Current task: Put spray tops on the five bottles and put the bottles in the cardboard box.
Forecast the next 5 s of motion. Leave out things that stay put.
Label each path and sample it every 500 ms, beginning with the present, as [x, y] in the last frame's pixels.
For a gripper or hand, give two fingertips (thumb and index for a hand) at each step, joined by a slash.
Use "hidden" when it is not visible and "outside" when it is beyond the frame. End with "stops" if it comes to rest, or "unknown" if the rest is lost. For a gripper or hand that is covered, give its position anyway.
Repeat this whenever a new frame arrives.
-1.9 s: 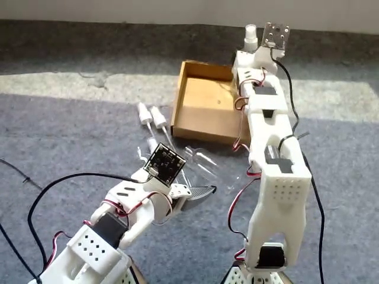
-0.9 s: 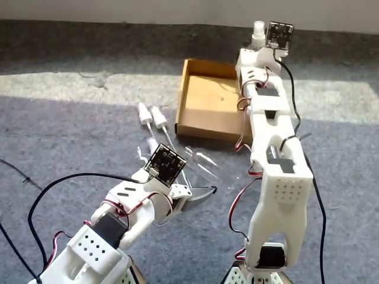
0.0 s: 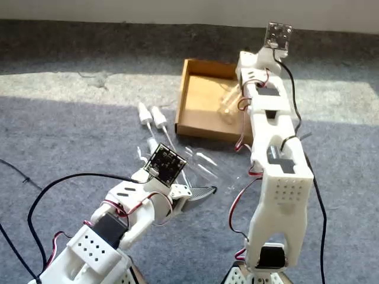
clear plastic bottle: [238, 96] [240, 100] [241, 101] [242, 101] [241, 101] [238, 101] [238, 98] [255, 75] [273, 52] [285, 63] [293, 87]
white spray top with tube: [253, 74] [255, 78] [255, 79] [256, 78] [254, 76] [253, 74] [253, 71] [267, 60] [281, 48] [284, 46] [284, 46]
right gripper: [245, 54]/[274, 57] [244, 73]/[273, 75] [234, 84]/[265, 85] [231, 93]/[262, 93] [229, 95]/[258, 96] [227, 95]/[253, 99] [227, 93]/[251, 98] [245, 68]/[270, 75] [262, 44]/[289, 52] [272, 58]/[299, 63] [278, 84]/[307, 88]

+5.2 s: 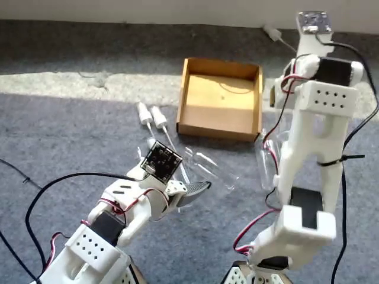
clear plastic bottle: [296, 98] [267, 160] [261, 165] [259, 163] stops
white spray top with tube: [284, 46] [284, 46] [284, 46] [284, 46] [284, 46] [285, 47] [301, 65] [320, 130] [217, 136] stops
left gripper: [175, 155]/[210, 183] [115, 152]/[160, 161] [105, 157]/[151, 163] [104, 159]/[150, 165] stops
right gripper: [281, 95]/[310, 99] [251, 159]/[282, 156] [248, 158]/[287, 152] [248, 161]/[288, 155] [247, 169]/[285, 164] [246, 176]/[283, 172] stops
human hand: outside outside outside outside outside [295, 93]/[299, 79] [300, 88]/[302, 80] [335, 122]/[331, 120] [280, 161]/[280, 145] outside outside

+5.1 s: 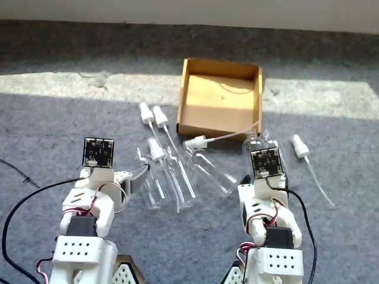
clear plastic bottle: [256, 163] [256, 163] [256, 163] [256, 163] [256, 163] [256, 163] [256, 163] [256, 163] [260, 163] [265, 162] [265, 162]
clear plastic bottle: [275, 160] [275, 160] [275, 160] [275, 160] [275, 160] [275, 160] [275, 160] [275, 160] [282, 162] [288, 164] [288, 164]
right gripper: [246, 176]/[283, 172] [246, 176]/[283, 172] [246, 176]/[283, 172] [246, 176]/[283, 172] [246, 176]/[283, 172] [246, 176]/[283, 172] [246, 176]/[283, 172] [245, 177]/[281, 172] [254, 176]/[290, 171] [272, 164]/[308, 159] [253, 164]/[285, 151]

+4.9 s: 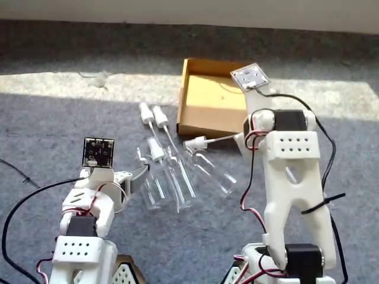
clear plastic bottle: [265, 162] [265, 162] [265, 162] [264, 162] [262, 162] [260, 163] [258, 164] [266, 167] [288, 170] [296, 176] [298, 177]
white spray top with tube: [218, 139] [218, 139] [218, 139] [218, 139] [218, 139] [218, 139] [218, 140] [220, 144] stops
left gripper: [102, 159]/[149, 166] [102, 159]/[149, 166] [102, 159]/[149, 166] [102, 159]/[149, 166] [102, 159]/[149, 166] [102, 159]/[149, 166] [102, 159]/[149, 166] [102, 159]/[149, 166] [102, 159]/[149, 166] [103, 158]/[149, 165] [79, 140]/[127, 143]
right gripper: [258, 163]/[290, 151] [246, 169]/[275, 154] [245, 173]/[272, 156] [245, 172]/[273, 156] [244, 170]/[273, 156] [244, 167]/[273, 155] [244, 166]/[271, 156] [253, 164]/[278, 155] [272, 161]/[309, 152] [282, 164]/[319, 159] [284, 166]/[317, 164]

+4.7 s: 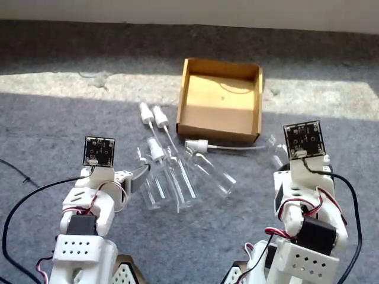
clear plastic bottle: [298, 177] [298, 177] [296, 179] [278, 177] [268, 176] [258, 175] [245, 171] [232, 166] [219, 162] [201, 157] [201, 163]
white spray top with tube: [154, 131] [154, 131] [154, 131] [154, 131] [152, 132] [151, 132] [131, 121] [108, 108] [92, 98] [107, 106] [153, 104]
left gripper: [103, 158]/[149, 165] [62, 128]/[113, 129] [77, 108]/[121, 103] [116, 102]/[152, 98] [121, 110]/[152, 105] [125, 118]/[152, 113] [110, 105]/[133, 99] [89, 87]/[109, 79] [73, 74]/[95, 66] [77, 82]/[118, 78] [134, 78]/[166, 80]
right gripper: [284, 166]/[317, 164] [284, 166]/[317, 164] [282, 170]/[314, 167] [260, 166]/[291, 161] [249, 169]/[280, 161] [238, 172]/[268, 162] [224, 167]/[254, 155] [210, 159]/[239, 147] [196, 151]/[225, 138] [186, 146]/[211, 131] [184, 154]/[208, 138]

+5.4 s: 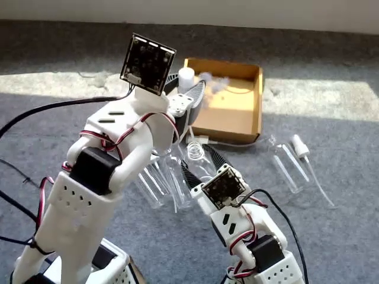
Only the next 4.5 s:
clear plastic bottle: [200, 167] [200, 167] [202, 167] [206, 166] [208, 166] [203, 166] [200, 164] [207, 155] [220, 139] [212, 133]
white spray top with tube: [189, 102] [187, 95] [189, 105] [195, 127] [199, 145] [199, 150] [199, 152] [208, 140] [223, 120] [215, 110]
left gripper: [179, 75]/[204, 82] [175, 64]/[201, 70] [178, 76]/[204, 82] [185, 102]/[210, 109] [190, 123]/[216, 130] [183, 105]/[213, 115] [176, 103]/[207, 114] [167, 121]/[198, 133] [153, 140]/[185, 155] [159, 149]/[193, 171]
right gripper: [182, 161]/[206, 144] [182, 161]/[206, 144] [185, 161]/[211, 145] [191, 162]/[218, 146] [195, 164]/[223, 148] [187, 162]/[213, 146] [182, 159]/[206, 144] [190, 147]/[216, 133] [205, 124]/[233, 113] [197, 115]/[226, 105]

